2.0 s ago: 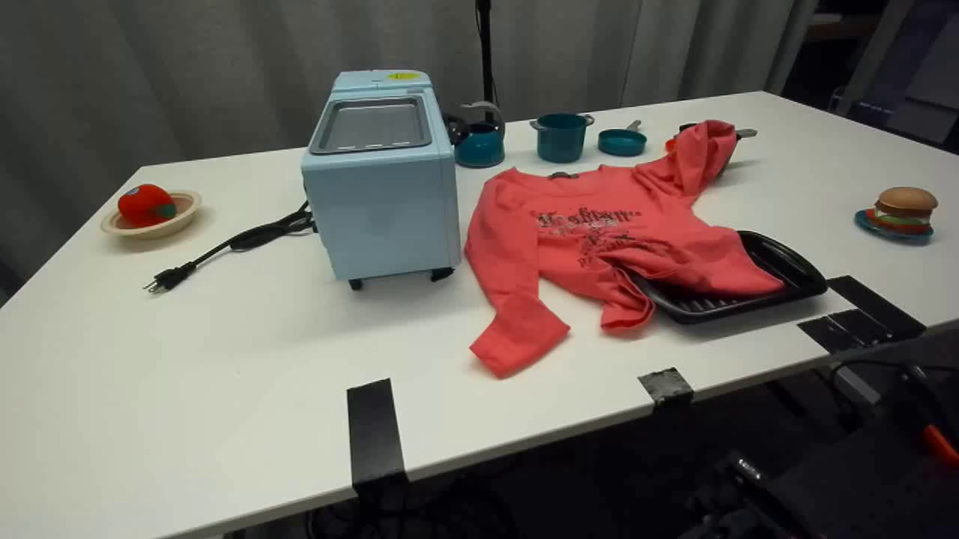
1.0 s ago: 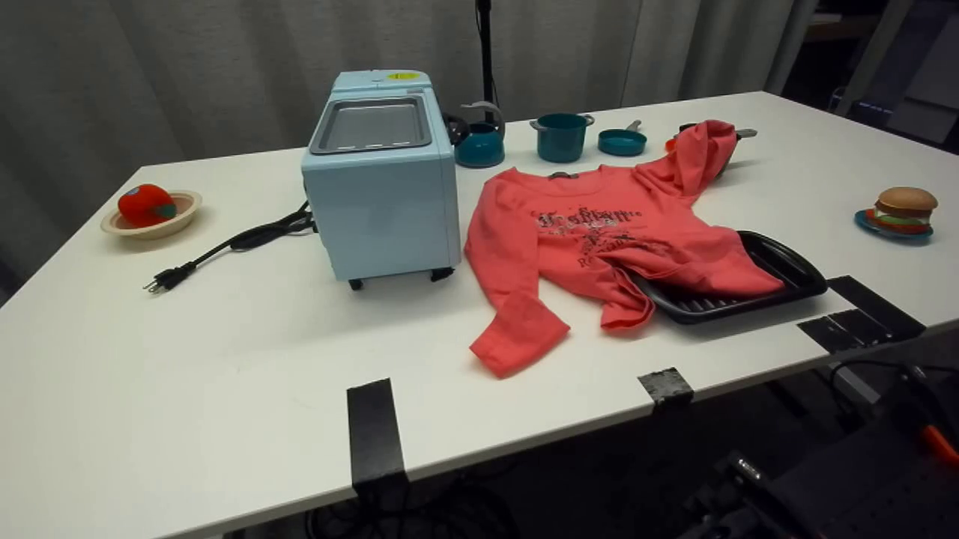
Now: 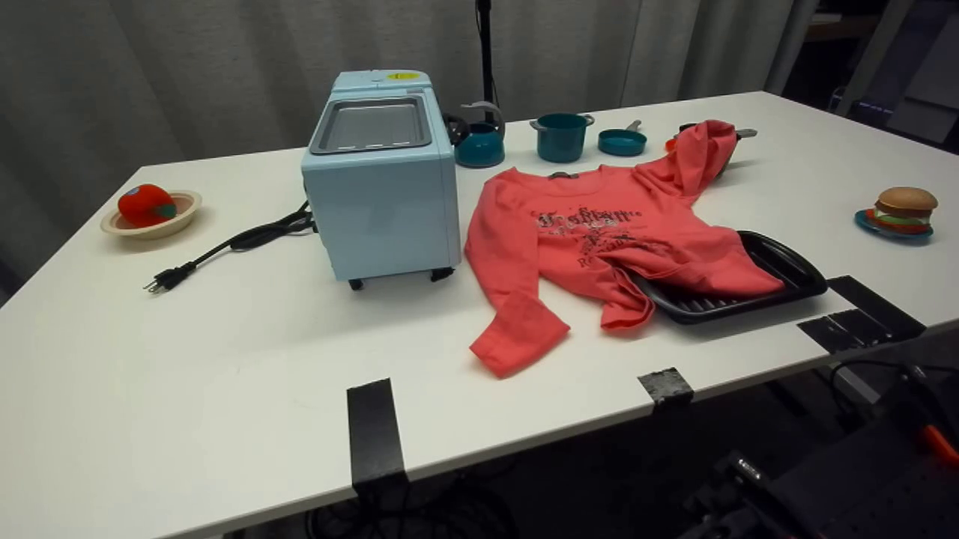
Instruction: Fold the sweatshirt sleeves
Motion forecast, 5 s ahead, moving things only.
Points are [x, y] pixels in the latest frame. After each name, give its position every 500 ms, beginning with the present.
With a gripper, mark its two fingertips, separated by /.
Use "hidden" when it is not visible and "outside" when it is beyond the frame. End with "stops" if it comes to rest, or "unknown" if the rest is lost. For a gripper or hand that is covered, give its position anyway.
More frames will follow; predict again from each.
gripper: outside outside outside [732, 1]/[647, 5] [655, 102]/[582, 115] [649, 114]/[577, 128] [617, 145]/[549, 158] [584, 221]/[524, 237] [557, 295]/[501, 318] [523, 315]/[468, 341] [520, 317]/[479, 337]

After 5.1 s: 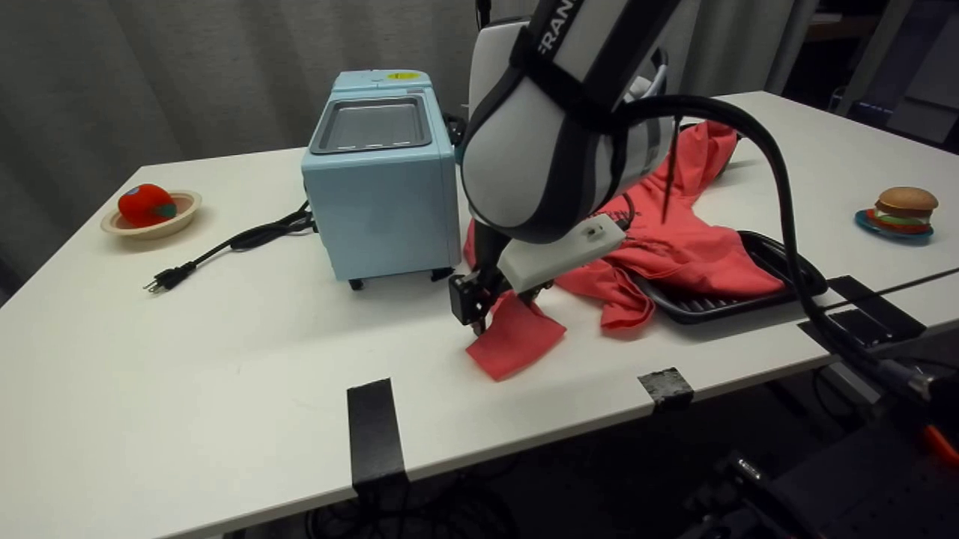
red sweatshirt: [611, 235] [607, 237] [609, 234] [618, 229] [627, 221] [638, 219] [637, 229] stops
gripper: [517, 318]/[479, 337] [491, 325]/[483, 328] [495, 301]/[493, 301] [526, 210]/[524, 210] [600, 120]/[598, 120] [663, 106]/[661, 106] [682, 97]/[657, 97] [700, 81]/[644, 81] [703, 82]/[645, 82] [703, 90]/[646, 90] [706, 125]/[652, 124]

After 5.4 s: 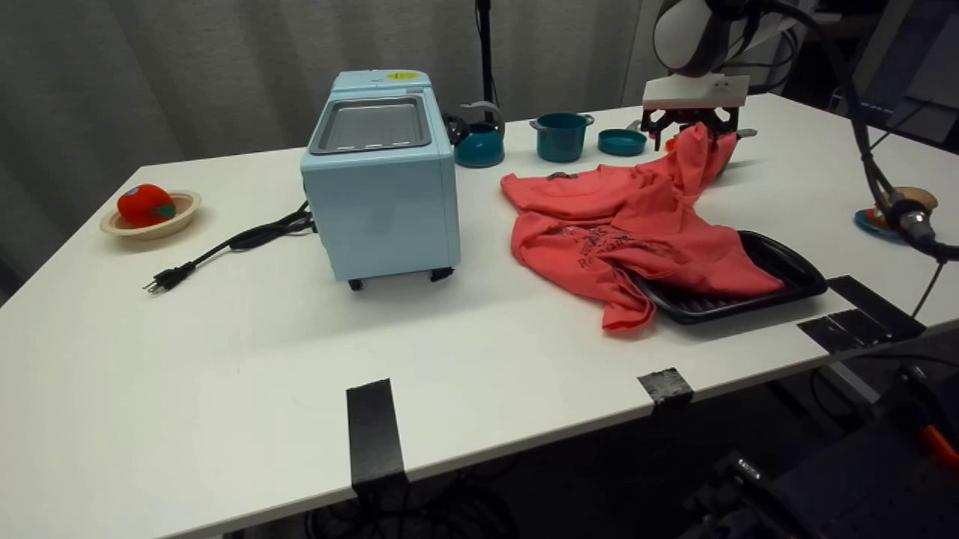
gripper: [710, 149]/[659, 148] [718, 154]/[668, 153] [705, 159]/[678, 158] [686, 147]/[683, 146] [658, 94]/[655, 94] [600, 87]/[598, 87] [550, 120]/[546, 120] [560, 133]/[527, 130] [596, 123]/[541, 119] [655, 93]/[595, 94] [691, 59]/[627, 58]

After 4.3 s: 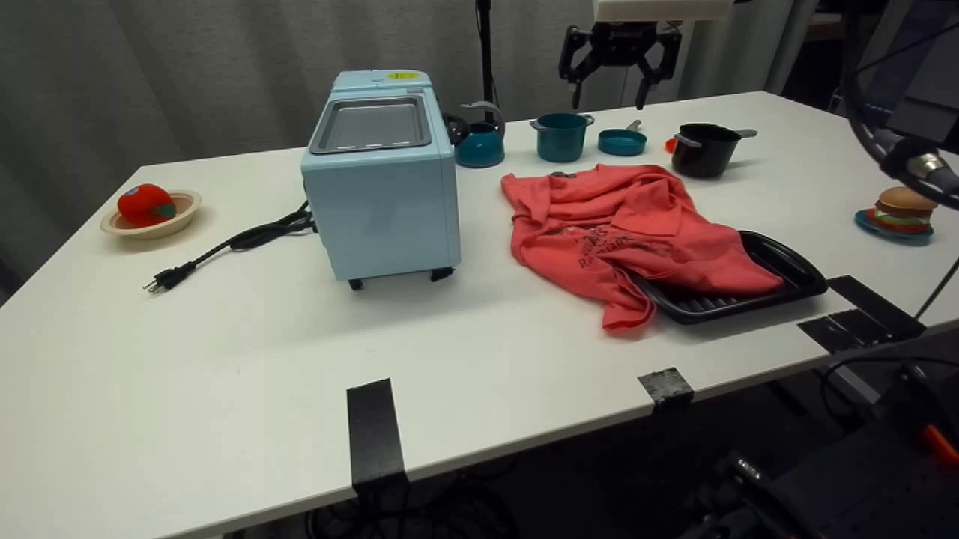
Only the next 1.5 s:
gripper: [637, 105]/[578, 106] [681, 68]/[618, 68] [708, 51]/[642, 49] [725, 50]/[657, 49]

